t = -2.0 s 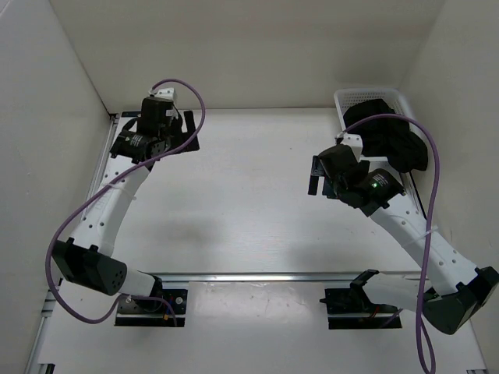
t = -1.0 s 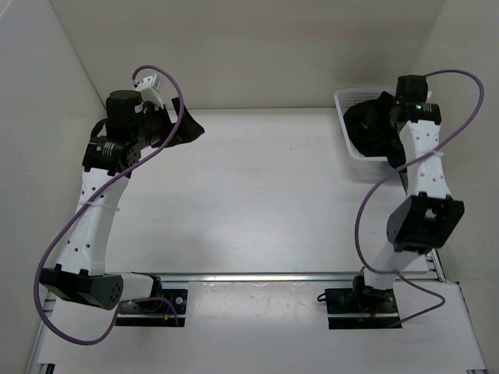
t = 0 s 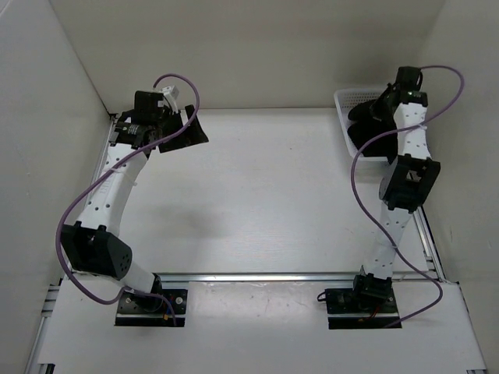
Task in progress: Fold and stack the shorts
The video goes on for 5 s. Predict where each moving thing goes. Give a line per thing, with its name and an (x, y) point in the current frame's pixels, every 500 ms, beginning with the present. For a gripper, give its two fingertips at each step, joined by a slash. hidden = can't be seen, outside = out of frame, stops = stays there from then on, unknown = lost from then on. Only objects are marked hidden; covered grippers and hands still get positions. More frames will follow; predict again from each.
black shorts: (382, 131) (332, 113) (251, 211) (248, 215) (248, 215) (251, 211) (232, 134) (257, 184) (257, 184) (257, 182) (257, 141)
robot's left gripper: (184, 145)/(207, 139) (152, 149)/(174, 136) (152, 163)/(171, 151) (176, 228)/(195, 214) (187, 238)/(195, 230) (189, 207)/(189, 207) (191, 123)/(198, 117) (199, 190)/(203, 187) (207, 193)/(228, 183) (220, 189)/(220, 189) (188, 107)/(188, 107)
robot's right gripper: (371, 112)/(371, 112) (308, 54)/(308, 54) (271, 217)/(288, 214) (246, 222)/(267, 225) (219, 231)/(238, 235) (226, 199)/(226, 199) (264, 112)/(264, 112) (310, 228)/(326, 232) (304, 230)/(319, 247) (297, 235)/(297, 235) (320, 92)/(320, 92)

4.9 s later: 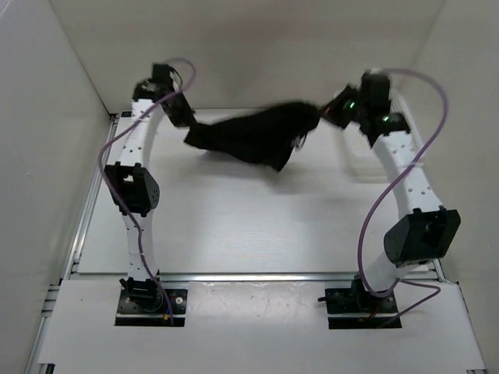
black shorts: (257, 136) (256, 168) (255, 180) (255, 179) (253, 177) (248, 140) (254, 163) (257, 200) stops
robot's left gripper: (197, 126)/(197, 126) (176, 162)/(190, 152) (181, 200)/(183, 198) (180, 200)/(197, 189) (192, 197)/(192, 197) (177, 136)/(177, 136) (159, 157)/(159, 157) (158, 211)/(175, 197) (207, 156)/(225, 150) (214, 163)/(235, 157) (228, 160)/(228, 160)
robot's right gripper: (315, 113)/(315, 113) (322, 171)/(328, 173) (328, 222)/(329, 222) (307, 221)/(319, 234) (307, 219)/(312, 223) (312, 129)/(312, 129) (324, 158)/(324, 158) (324, 218)/(338, 226) (319, 177)/(336, 185) (316, 179)/(333, 184) (320, 183)/(320, 183)

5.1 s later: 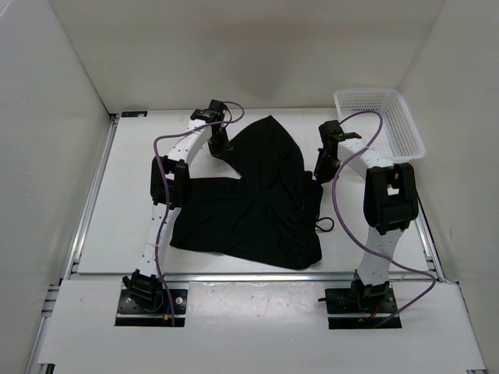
black shorts: (256, 203) (234, 203) (228, 202) (228, 201) (230, 200) (230, 196) (232, 194) stops
robot's left gripper: (226, 161)/(226, 161) (182, 173)/(182, 173) (170, 187)/(175, 184) (177, 142)/(191, 136) (198, 155)/(210, 150) (187, 149)/(187, 149) (176, 147)/(190, 136) (161, 206)/(173, 196) (173, 257)/(185, 243) (171, 259)/(183, 246) (181, 250)/(181, 250)
robot's right gripper: (320, 183)/(320, 183) (314, 180)/(314, 180) (306, 165)/(312, 166) (295, 154)/(311, 156) (298, 170)/(302, 170) (303, 159)/(303, 159) (292, 141)/(311, 142) (292, 180)/(305, 181) (295, 221)/(316, 225) (294, 226)/(315, 234) (298, 217)/(315, 229)

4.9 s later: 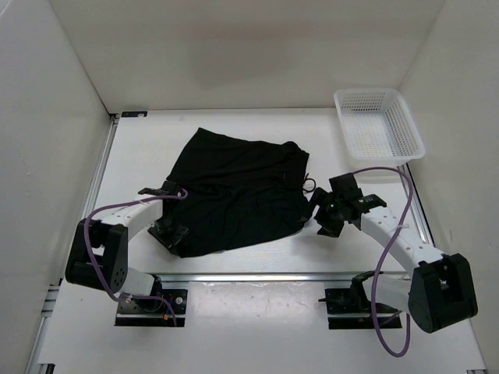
black shorts: (234, 193) (236, 192) (246, 192) (249, 185) (251, 173) (256, 169) (259, 167) (260, 167) (254, 159) (253, 179) (253, 209)
robot's left gripper: (179, 253)/(184, 248) (179, 244)/(179, 244) (173, 235)/(173, 235) (179, 170)/(179, 170) (202, 129)/(202, 129) (181, 135)/(200, 123) (183, 185)/(204, 175) (200, 184)/(202, 183) (192, 176)/(192, 176) (176, 163)/(176, 163) (164, 210)/(184, 195)
robot's right gripper: (299, 219)/(317, 231) (295, 216)/(310, 225) (309, 220)/(309, 220) (320, 223)/(320, 224) (326, 179)/(327, 180) (324, 161)/(338, 171) (317, 190)/(337, 206) (311, 182)/(326, 196) (315, 180)/(317, 181) (315, 170)/(318, 172) (323, 217)/(346, 233)

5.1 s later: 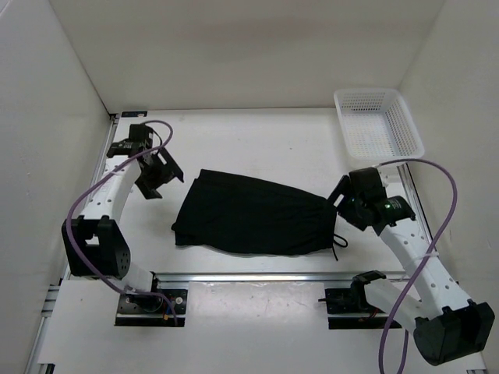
black shorts: (253, 214) (253, 214) (253, 214) (255, 212) (262, 207) (259, 204) (244, 210) (243, 210) (243, 210) (242, 210) (224, 211)
robot's left gripper: (163, 196)/(182, 181) (179, 197)/(196, 189) (177, 200)/(194, 192) (177, 200)/(194, 192) (181, 203)/(195, 196) (199, 212)/(199, 212) (205, 213)/(206, 212) (173, 199)/(186, 190) (213, 192)/(235, 190) (222, 196)/(222, 196) (196, 199)/(196, 199)
robot's right gripper: (327, 205)/(348, 219) (315, 215)/(340, 226) (313, 239)/(328, 260) (317, 223)/(325, 238) (334, 207)/(335, 208) (318, 176)/(320, 177) (235, 195)/(245, 192) (253, 195)/(279, 191) (284, 211)/(309, 215) (289, 203)/(314, 209) (284, 208)/(310, 212)

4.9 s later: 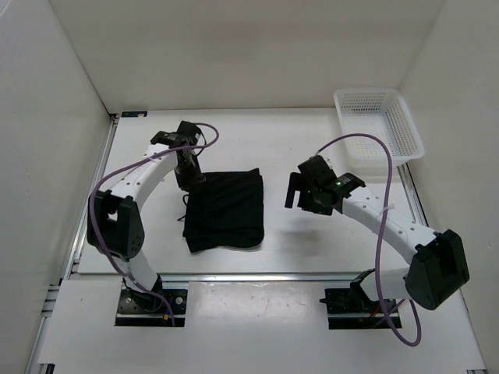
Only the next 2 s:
black shorts: (225, 210) (223, 211) (223, 211) (239, 204) (246, 203)
robot's left gripper: (199, 193)/(199, 193) (175, 202)/(195, 194) (175, 209)/(193, 203) (192, 202)/(209, 197) (187, 175)/(209, 169)
robot's right gripper: (288, 205)/(313, 210) (263, 217)/(288, 217) (251, 225)/(262, 226) (275, 216)/(275, 216) (293, 185)/(319, 190)

